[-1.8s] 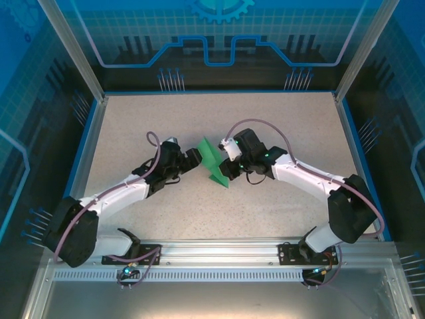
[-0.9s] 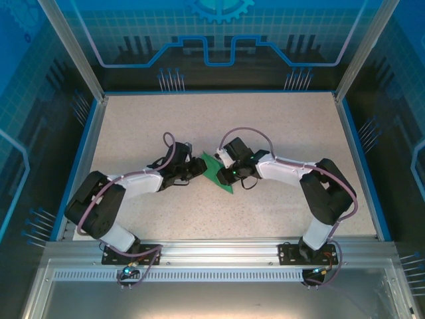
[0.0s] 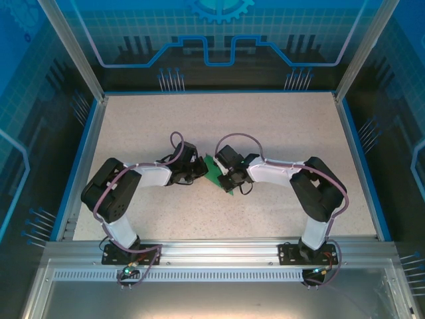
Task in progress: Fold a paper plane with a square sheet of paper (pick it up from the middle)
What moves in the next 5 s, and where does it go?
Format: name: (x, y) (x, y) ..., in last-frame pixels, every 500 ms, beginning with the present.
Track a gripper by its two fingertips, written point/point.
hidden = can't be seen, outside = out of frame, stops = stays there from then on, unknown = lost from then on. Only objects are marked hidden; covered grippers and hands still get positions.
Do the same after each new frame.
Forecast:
robot's left gripper: (205, 170)/(206, 170) (204, 168)/(207, 166) (206, 172)/(208, 171) (213, 181)/(215, 180) (216, 184)/(216, 184) (215, 180)/(216, 180) (217, 179)/(218, 179) stops
robot's right gripper: (225, 184)/(227, 183) (227, 181)/(229, 180) (221, 178)/(226, 176) (231, 171)/(236, 171) (225, 169)/(227, 169) (225, 174)/(227, 174) (225, 176)/(228, 176) (226, 182)/(229, 182) stops

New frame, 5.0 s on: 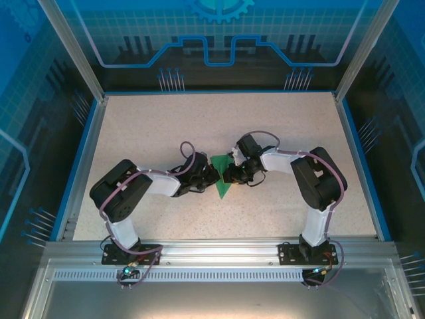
robot's left gripper: (218, 176)/(218, 176) (217, 179)/(221, 178) (220, 181)/(227, 180) (219, 179)/(226, 179) (218, 180)/(220, 180) (225, 178)/(226, 178) stops
robot's right gripper: (225, 182)/(228, 183) (232, 173)/(234, 174) (232, 171)/(234, 172) (232, 170)/(234, 171) (234, 170)/(237, 171) (231, 171)/(233, 171) (231, 176)/(233, 177) (231, 176)/(233, 176) (232, 175)/(233, 176) (229, 172)/(232, 173) (227, 171)/(232, 172)

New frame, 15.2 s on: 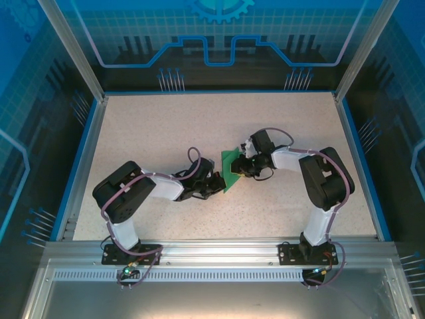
robot's right gripper: (231, 171)/(234, 173) (224, 173)/(227, 174) (223, 176)/(226, 176) (221, 177)/(223, 177) (221, 177)/(223, 177) (222, 177)/(223, 177) (222, 177)/(223, 177) (222, 177)/(224, 177) (222, 177)/(223, 177) (222, 176)/(223, 177) (225, 174)/(225, 174)

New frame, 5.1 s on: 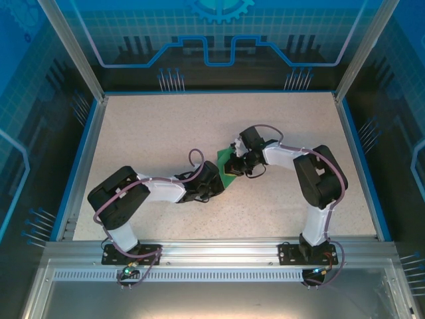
green folded paper: (228, 167) (227, 168) (225, 167) (225, 167) (225, 167) (225, 167) (225, 167) (222, 154) (221, 145) (221, 146) (214, 144)
robot's left gripper: (221, 188)/(221, 188) (221, 188)/(221, 188) (220, 188)/(221, 188) (220, 188)/(221, 188) (219, 190)/(220, 189) (204, 176)/(214, 171) (194, 180)/(208, 173) (199, 178)/(213, 168) (215, 167)/(221, 160) (217, 160)/(218, 160) (210, 160)/(210, 160)
robot's right gripper: (225, 173)/(225, 173) (223, 182)/(223, 182) (223, 180)/(223, 180) (225, 167)/(225, 167) (229, 144)/(231, 145) (227, 159)/(234, 161) (221, 167)/(224, 168) (219, 152)/(220, 152) (219, 144)/(219, 144) (220, 145)/(221, 146) (232, 140)/(240, 145)

